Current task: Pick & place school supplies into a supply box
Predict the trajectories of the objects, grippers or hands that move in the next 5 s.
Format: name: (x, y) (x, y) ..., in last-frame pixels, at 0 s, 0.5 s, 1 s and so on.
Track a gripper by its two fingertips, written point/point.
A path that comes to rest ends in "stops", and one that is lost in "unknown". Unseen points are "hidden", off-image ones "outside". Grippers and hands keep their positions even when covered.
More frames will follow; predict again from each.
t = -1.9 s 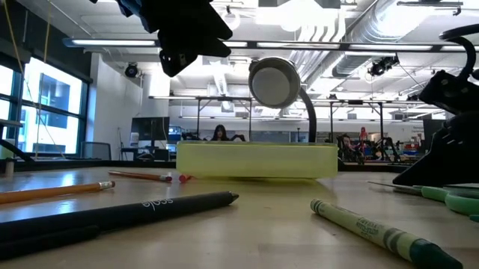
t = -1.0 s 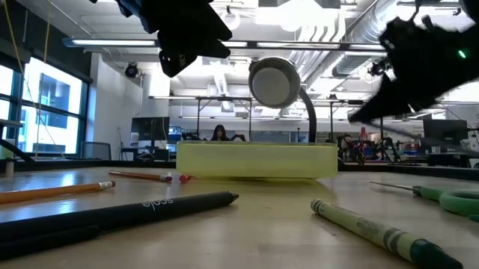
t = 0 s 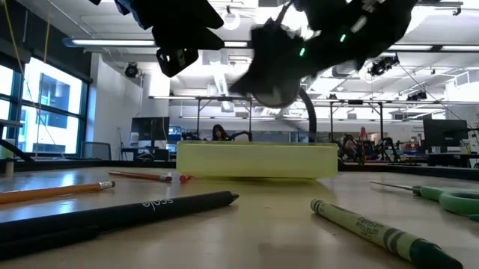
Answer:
translucent yellow supply box: (257, 161) (260, 162) (263, 161) (263, 161) (263, 161) (263, 161) (263, 161) (264, 161) stops
thin dark pencil: (278, 120) (260, 145) (261, 154) hidden hidden hidden hidden hidden hidden hidden hidden
red pen: (187, 177) (183, 177) (183, 177) (183, 177) (183, 177) (183, 177) (183, 177) (184, 177) (185, 177) (175, 176) (175, 176)
orange pencil with eraser: (140, 176) (140, 176) (140, 176) (140, 176) (140, 176) (140, 176) (140, 176) (136, 176) (127, 176) stops
robot's left gripper: (219, 43)/(217, 18) (215, 38)/(212, 13) (216, 39)/(212, 13) (206, 61)/(205, 39) (155, 92)/(160, 79) (147, 117)/(159, 108) (163, 153)/(176, 150) (174, 163)/(187, 161) (175, 176)/(188, 176) (163, 179)/(175, 181) (167, 187)/(178, 187)
robot's right gripper: (229, 90)/(229, 90) (219, 124)/(219, 124) (219, 128)/(222, 131) (243, 74)/(246, 78) (298, 66)/(298, 69) (303, 66)/(302, 71) (302, 55)/(300, 61) stops

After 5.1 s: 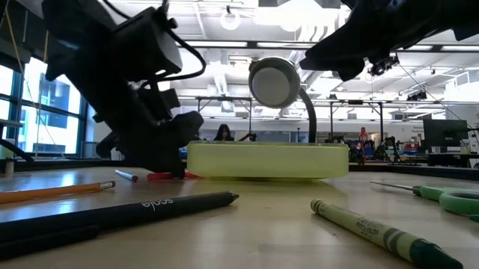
red pen: (175, 176) (175, 176) (177, 176) (181, 176) (178, 173) (210, 165) (250, 155) (276, 153) (281, 162) (285, 172) (286, 173)
robot's left gripper: (167, 188)/(179, 188) (167, 190)/(178, 187) (176, 185)/(186, 181) (181, 193)/(191, 192) (191, 177)/(193, 177) (201, 136)/(203, 135) (279, 105)/(282, 104) (286, 158)/(295, 155) (306, 126)/(316, 121) (275, 97)/(282, 96) (224, 58)/(230, 60)
robot's right gripper: (304, 57)/(301, 63) (305, 56)/(302, 63) (305, 56)/(302, 63) (305, 57)/(302, 63) (306, 59)/(302, 65) (306, 59)/(303, 66) (319, 57)/(313, 65) (368, 76)/(357, 85) (399, 94)/(390, 107) outside outside

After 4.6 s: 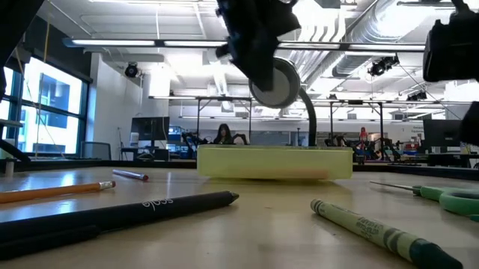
green crayon: (476, 218) (476, 218) (476, 218) (476, 218) (476, 218) (476, 218) (473, 220) (452, 204) (371, 107) (301, 139) hidden
robot's left gripper: (263, 90)/(269, 90) (218, 46)/(224, 49) outside outside outside outside outside outside outside outside outside
robot's right gripper: outside outside outside outside outside outside outside outside (361, 106)/(361, 106) (284, 122)/(284, 122) (271, 148)/(271, 147)

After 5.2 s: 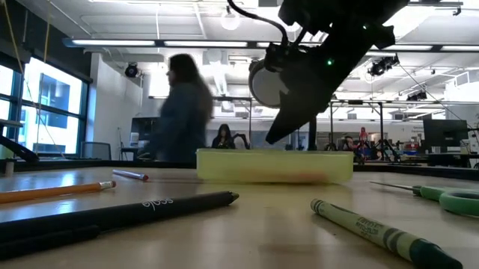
orange pencil with eraser: (130, 175) (130, 175) (130, 175) (130, 175) (130, 175) (130, 175) (130, 175) (130, 175) (130, 175) (130, 175) (121, 175)
robot's left gripper: outside outside outside (121, 33)/(129, 29) (125, 26)/(133, 22) (124, 30)/(131, 26) (135, 59)/(144, 57) (178, 99)/(180, 97) (152, 100)/(148, 98) (142, 121)/(138, 116) (149, 133)/(142, 130)
robot's right gripper: (268, 142)/(269, 141) (270, 113)/(272, 114) (300, 57)/(299, 62) (320, 53)/(318, 56) (307, 50)/(307, 54) (308, 51)/(307, 54) (336, 52)/(333, 57) (377, 15)/(370, 25) (388, 5)/(379, 16) (382, 7)/(374, 17) (373, 6)/(368, 14)

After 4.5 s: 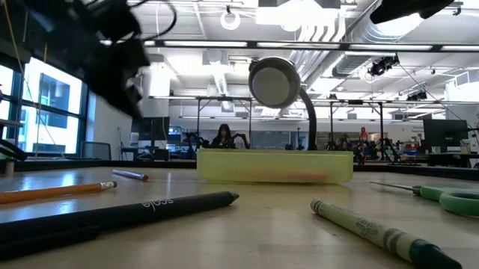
orange pencil with eraser: (130, 175) (121, 175) (111, 175) (101, 175) (96, 175) (92, 176) (100, 174) (107, 175) stops
robot's left gripper: (142, 121)/(138, 116) (149, 133)/(142, 130) (143, 154)/(133, 154) (143, 179)/(132, 180) (147, 190)/(136, 188) (147, 194)/(139, 190) (147, 196)/(146, 196) (168, 174)/(168, 174) (178, 163)/(177, 162) (164, 176)/(156, 168) (170, 69)/(166, 66)
robot's right gripper: (382, 7)/(374, 17) (373, 6)/(368, 14) (371, 6)/(366, 13) (371, 6)/(366, 13) (371, 6)/(366, 13) (374, 7)/(368, 14) (373, 4)/(367, 12) (373, 4)/(367, 12) (373, 4)/(367, 12) outside/(364, 8) outside/(354, 7)

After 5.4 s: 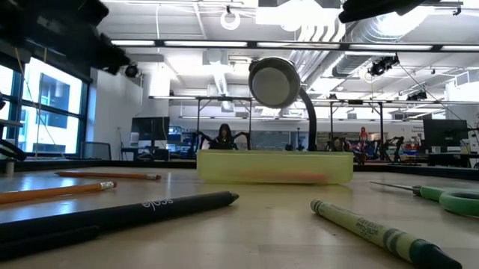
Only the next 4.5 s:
robot's left gripper: (129, 63)/(128, 63) (120, 131)/(118, 128) (115, 139)/(114, 137) (101, 136)/(100, 136) (121, 127)/(113, 121) (118, 135)/(111, 129) (135, 110)/(128, 104) (136, 132)/(130, 128) (132, 153)/(125, 150) (134, 167)/(127, 166)
robot's right gripper: (344, 10)/(342, 17) (341, 20)/(338, 25) (340, 20)/(338, 25) (341, 20)/(338, 25) (341, 20)/(338, 25) (340, 19)/(337, 24) stops

